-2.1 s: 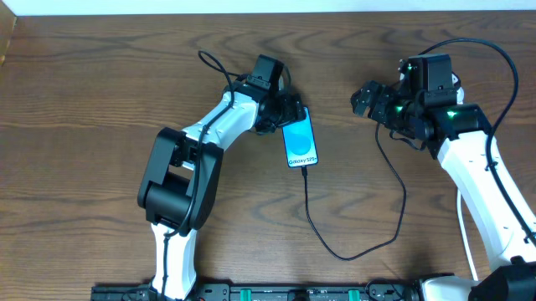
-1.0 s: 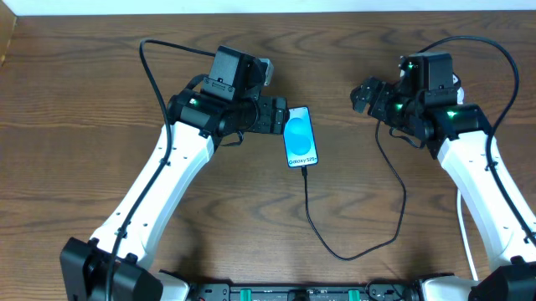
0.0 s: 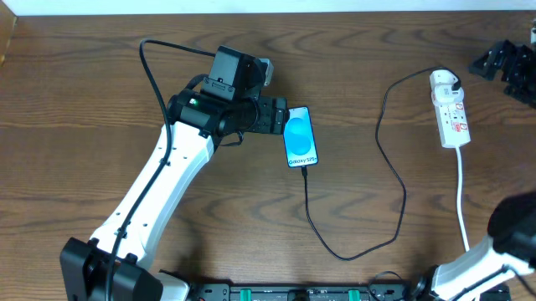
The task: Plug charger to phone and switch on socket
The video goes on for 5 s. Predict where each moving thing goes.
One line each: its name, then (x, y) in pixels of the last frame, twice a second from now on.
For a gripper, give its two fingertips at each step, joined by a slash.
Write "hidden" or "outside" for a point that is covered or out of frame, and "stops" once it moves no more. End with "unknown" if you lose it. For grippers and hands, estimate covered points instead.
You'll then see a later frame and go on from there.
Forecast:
robot's right gripper: (470, 66)/(504, 87) (449, 86)/(478, 102) (435, 86)/(462, 94) (438, 88)/(466, 98) (436, 87)/(464, 100) (429, 84)/(458, 96) (429, 84)/(460, 97) (428, 86)/(460, 98) (428, 85)/(459, 98) (427, 88)/(457, 102) (428, 88)/(458, 103)

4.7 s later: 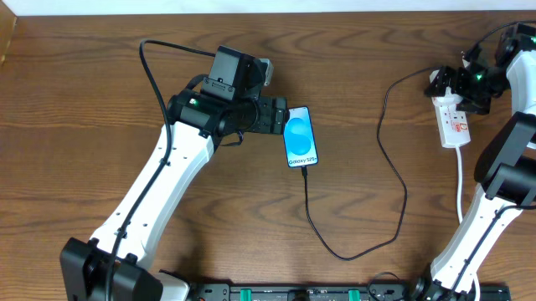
robot's right gripper: (427, 87)/(457, 102) (433, 87)/(464, 102) (440, 82)/(472, 97) (428, 85)/(460, 98) (428, 86)/(460, 99) (427, 85)/(458, 98) (427, 85)/(458, 98) (427, 86)/(457, 100) (428, 88)/(456, 105) (436, 94)/(464, 112) (468, 73)/(507, 95)

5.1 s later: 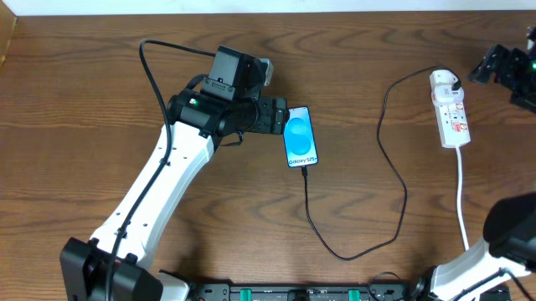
robot's left gripper: (254, 111)/(288, 115) (254, 111)/(288, 115) (254, 111)/(288, 115) (254, 111)/(288, 115) (254, 111)/(288, 115) (248, 117)/(283, 123) (239, 124)/(274, 131) (236, 127)/(270, 135) (219, 142)/(253, 151) (191, 160)/(225, 164) (156, 175)/(191, 170)
robot's right gripper: (472, 73)/(511, 97) (483, 69)/(525, 96) stops

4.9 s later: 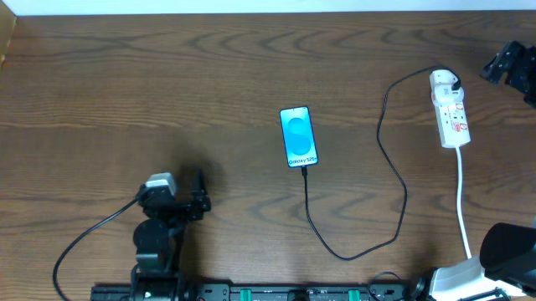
robot's left gripper: (164, 175)/(199, 171) (146, 172)/(184, 168) stops
robot's right gripper: (483, 70)/(525, 96) (483, 70)/(525, 96) (483, 70)/(525, 96) (483, 70)/(525, 96) (483, 70)/(525, 96) (483, 70)/(525, 96) (483, 70)/(525, 96) (484, 70)/(526, 96) (461, 53)/(504, 73) (417, 74)/(461, 81) (411, 125)/(456, 127)

